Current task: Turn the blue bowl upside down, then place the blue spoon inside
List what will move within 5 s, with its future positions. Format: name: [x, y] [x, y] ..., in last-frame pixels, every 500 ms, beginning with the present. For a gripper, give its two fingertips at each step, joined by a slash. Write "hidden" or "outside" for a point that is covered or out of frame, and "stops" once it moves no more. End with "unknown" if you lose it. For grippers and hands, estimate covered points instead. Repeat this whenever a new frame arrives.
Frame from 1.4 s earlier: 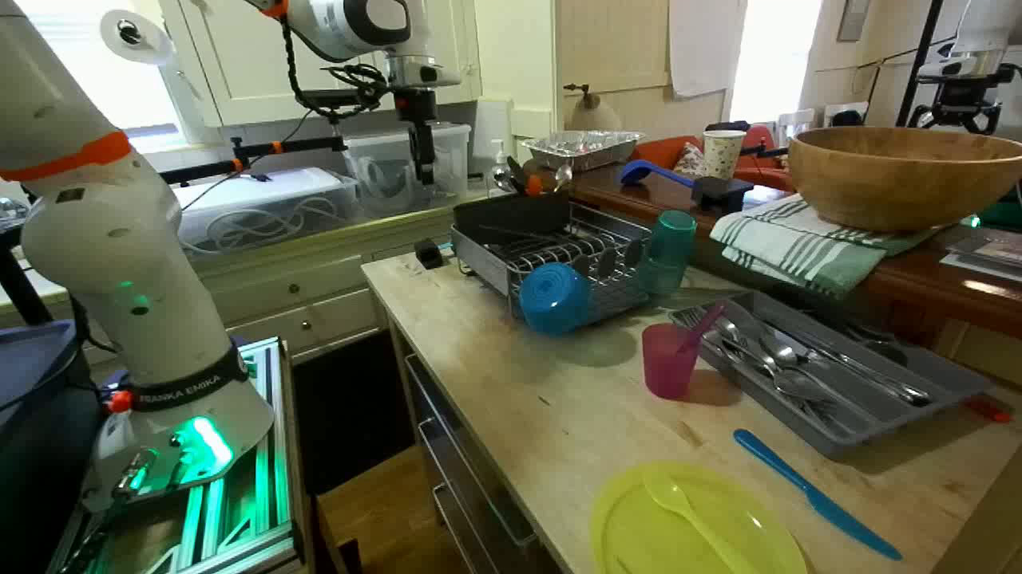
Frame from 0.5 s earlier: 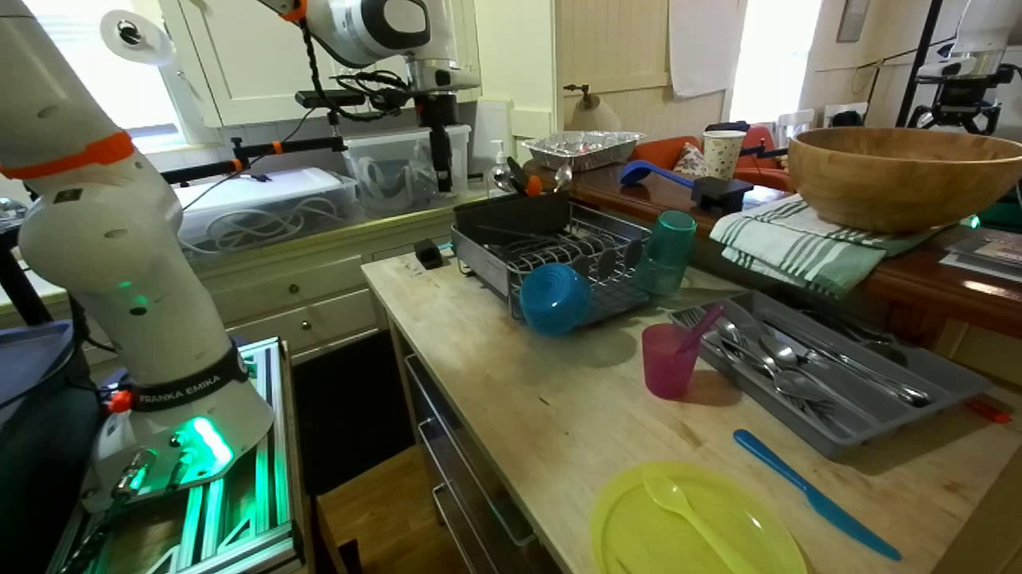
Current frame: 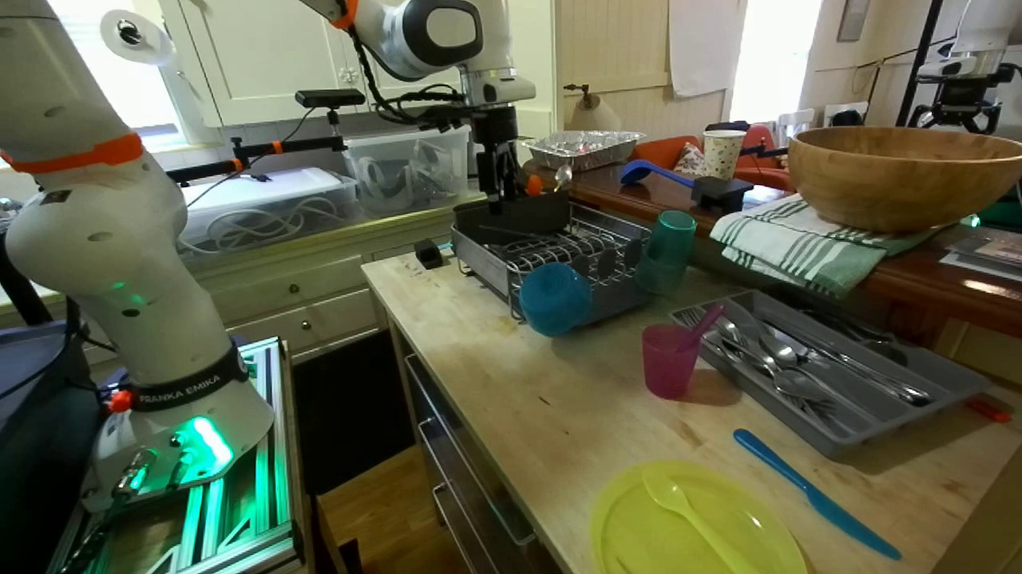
gripper: [500, 215]/[512, 203] [537, 228]/[557, 213] [556, 236]/[576, 222] [551, 241]/[570, 227] [563, 276]/[592, 261] [569, 292]/[605, 278] [552, 308]/[592, 301] [547, 309]/[594, 310] [552, 316]/[601, 319] [563, 323]/[608, 322] [558, 323]/[597, 316]

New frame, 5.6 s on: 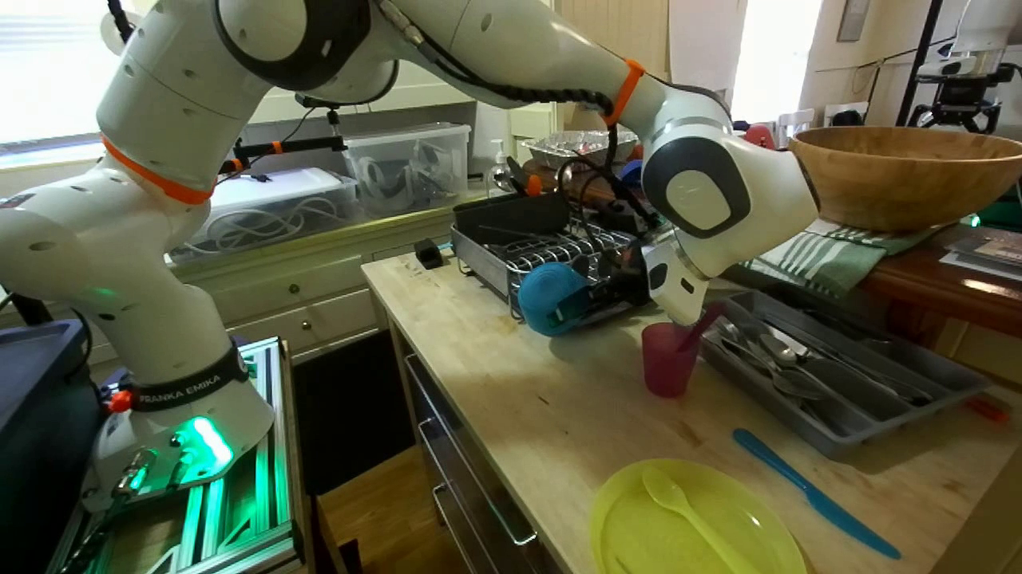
blue bowl: [554, 298] [560, 291] [560, 281] [562, 270] [568, 255] [563, 239] [552, 239] [537, 254] [523, 269] [508, 281] [502, 297]
gripper: [551, 324]/[576, 317] [562, 326]/[570, 323] [560, 314]/[565, 312] [561, 295]/[564, 294] [569, 280]/[571, 279] [564, 253]/[566, 251] [555, 255]/[557, 254] [530, 263]/[532, 262] [524, 281]/[526, 279] [504, 291]/[507, 290] [494, 299]/[498, 298]

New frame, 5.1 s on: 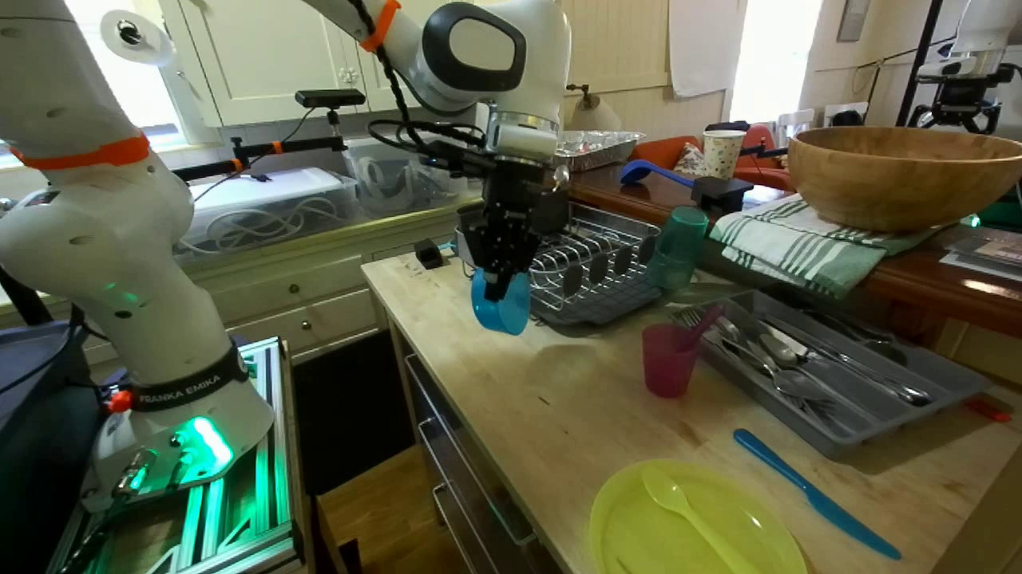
blue bowl: [501, 300] [509, 319] [518, 337] [526, 352] [536, 363] [540, 368] [540, 371] [540, 373] [541, 370] [525, 379] [519, 381]
gripper: [493, 301]/[497, 301] [497, 315]/[501, 315] [503, 330]/[508, 330] [510, 343]/[515, 344] [520, 355]/[525, 355] [521, 364]/[526, 364] [521, 368]/[526, 368] [520, 374]/[525, 374] [520, 372]/[526, 372] [504, 375]/[535, 375] [503, 360]/[555, 357]

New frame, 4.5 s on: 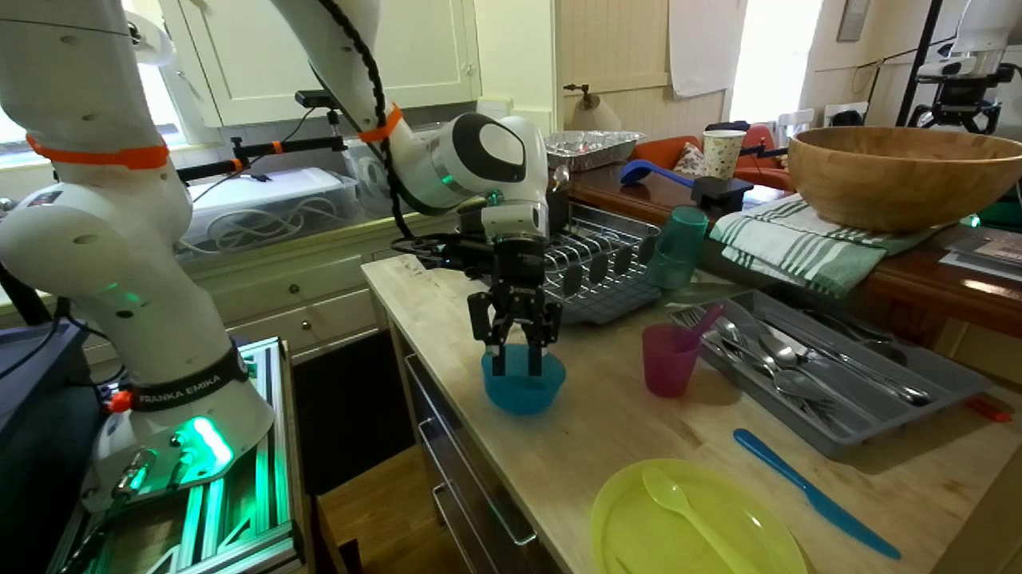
gripper: [503, 375]/[535, 375] [504, 358]/[556, 355] [528, 338]/[584, 327] [541, 334]/[600, 321] [545, 337]/[606, 324] [585, 371]/[657, 363] [611, 381]/[679, 369] [641, 405]/[701, 378] [665, 436]/[720, 402] [668, 435]/[722, 401] [689, 421]/[739, 385]

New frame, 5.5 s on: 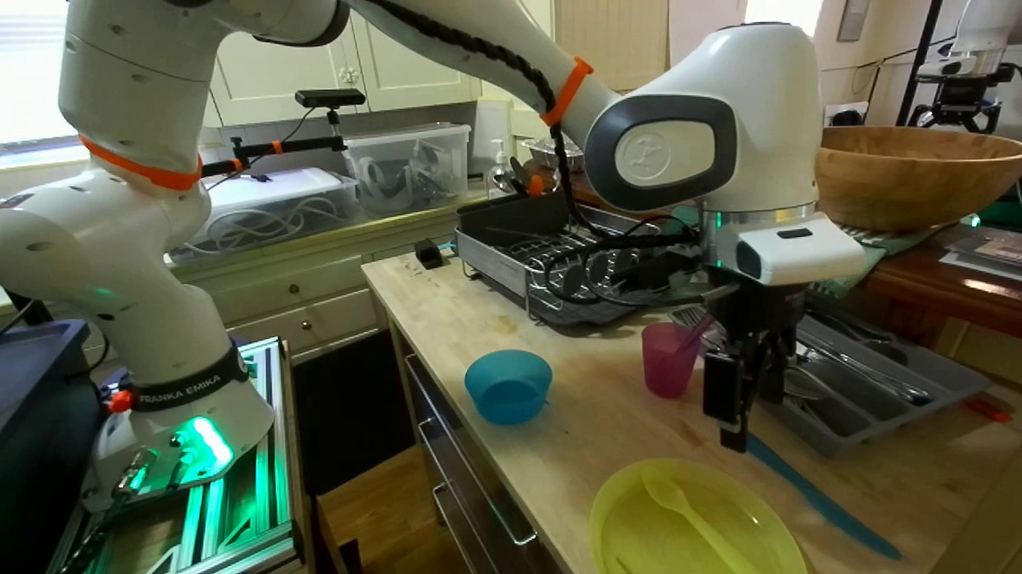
gripper: [736, 448]/[769, 404] [782, 497]/[793, 442] [800, 526]/[797, 465] [805, 537]/[798, 471] [813, 532]/[803, 464] [815, 533]/[804, 465] [815, 522]/[807, 481] [825, 505]/[822, 493] [833, 505]/[832, 501] [837, 516]/[836, 511] [844, 513]/[844, 509]

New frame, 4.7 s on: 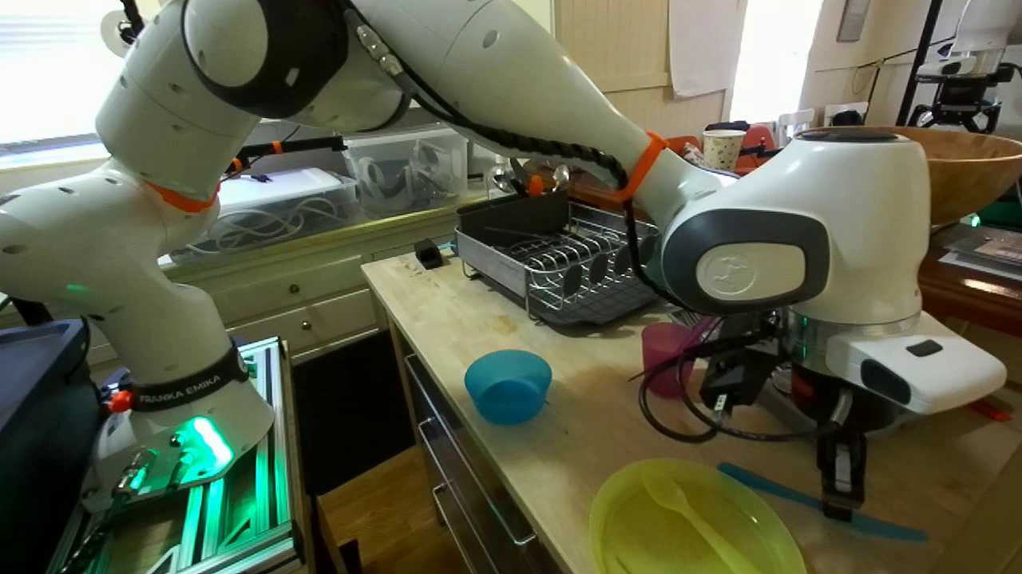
blue plastic knife: [821, 505] [840, 482] [832, 456] [767, 427] [668, 398] [606, 379] [572, 369] [549, 365] [529, 362] [518, 359] [512, 360]
gripper: [838, 519]/[838, 514] [851, 500]/[851, 495] [866, 468]/[866, 464] [781, 440]/[781, 436] [679, 409]/[680, 406] [617, 388]/[619, 386] [584, 377]/[585, 376] [558, 370]/[559, 369] [543, 366]/[544, 365] [530, 364]/[532, 363] [523, 364]/[524, 363]

